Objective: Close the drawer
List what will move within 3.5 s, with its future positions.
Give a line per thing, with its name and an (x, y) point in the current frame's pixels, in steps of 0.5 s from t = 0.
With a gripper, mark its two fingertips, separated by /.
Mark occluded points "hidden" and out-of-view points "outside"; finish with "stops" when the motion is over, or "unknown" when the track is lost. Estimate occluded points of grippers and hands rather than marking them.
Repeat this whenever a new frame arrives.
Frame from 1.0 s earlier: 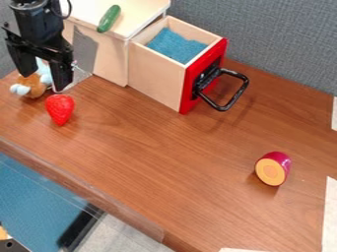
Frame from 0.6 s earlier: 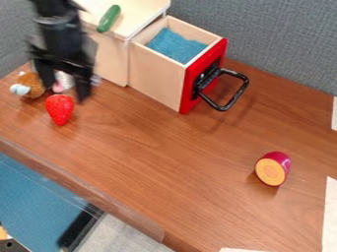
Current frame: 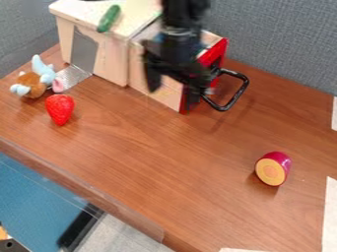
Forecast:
wooden drawer with red front: (179, 65) (179, 65) (179, 65) (179, 65) (175, 63) (161, 55) (138, 45) (126, 41)
black robot gripper: (153, 91)/(191, 107) (209, 88)/(245, 107) (220, 91)/(251, 110) (224, 94)/(242, 103) (229, 94)/(235, 98) (214, 86)/(221, 89) (190, 72)/(197, 75) (177, 66)/(184, 69)

